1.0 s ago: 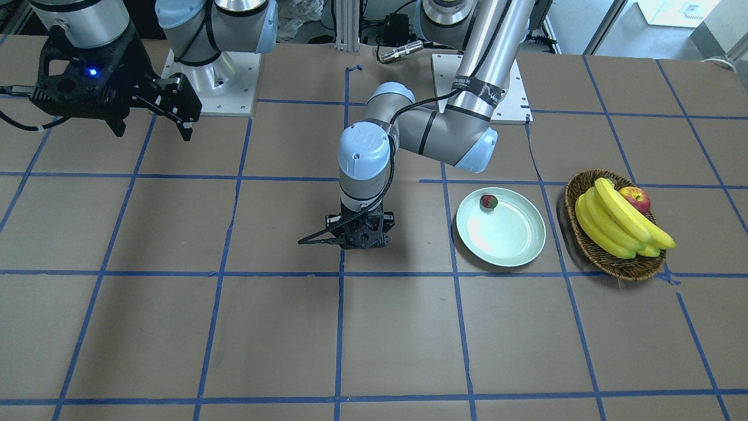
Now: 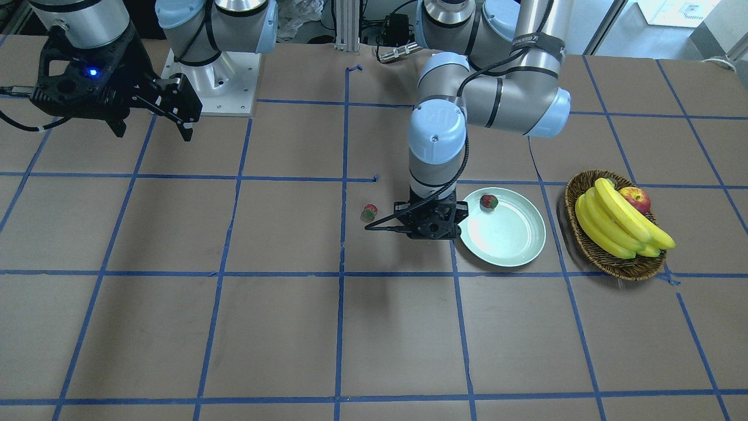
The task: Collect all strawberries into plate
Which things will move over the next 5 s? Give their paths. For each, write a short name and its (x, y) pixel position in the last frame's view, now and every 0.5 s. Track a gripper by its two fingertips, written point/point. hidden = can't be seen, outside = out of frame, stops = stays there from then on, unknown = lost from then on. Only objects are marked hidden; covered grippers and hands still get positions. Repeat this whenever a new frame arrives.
robot's left gripper: (435, 230)/(419, 230) (491, 216)/(476, 215) (502, 213)/(482, 212) (459, 213)/(422, 213) (395, 204)/(364, 205) (384, 211)/(356, 212) (380, 210)/(359, 211) (376, 210)/(363, 211) (406, 210)/(393, 210) (463, 207)/(450, 207) (482, 215)/(468, 214)

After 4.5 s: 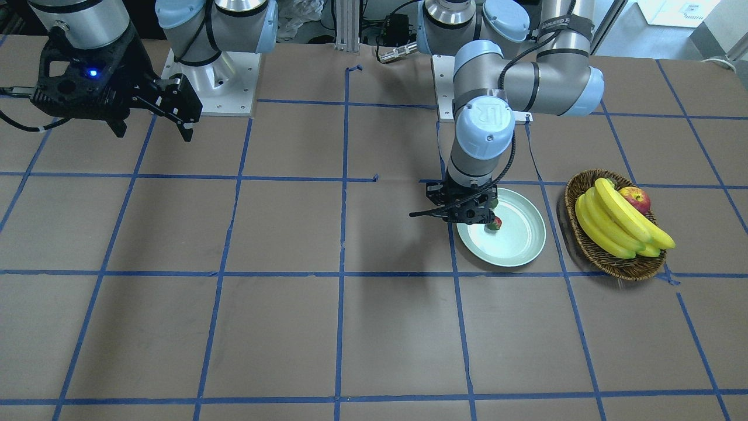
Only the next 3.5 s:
small red strawberry: hidden hidden hidden (493, 251) (485, 247) (481, 244) stops
robot's left gripper: (460, 207)/(447, 207) (481, 215)/(468, 214) (504, 221)/(465, 218) (534, 211)/(483, 207) (540, 167)/(482, 161) (538, 147)/(479, 141) stops

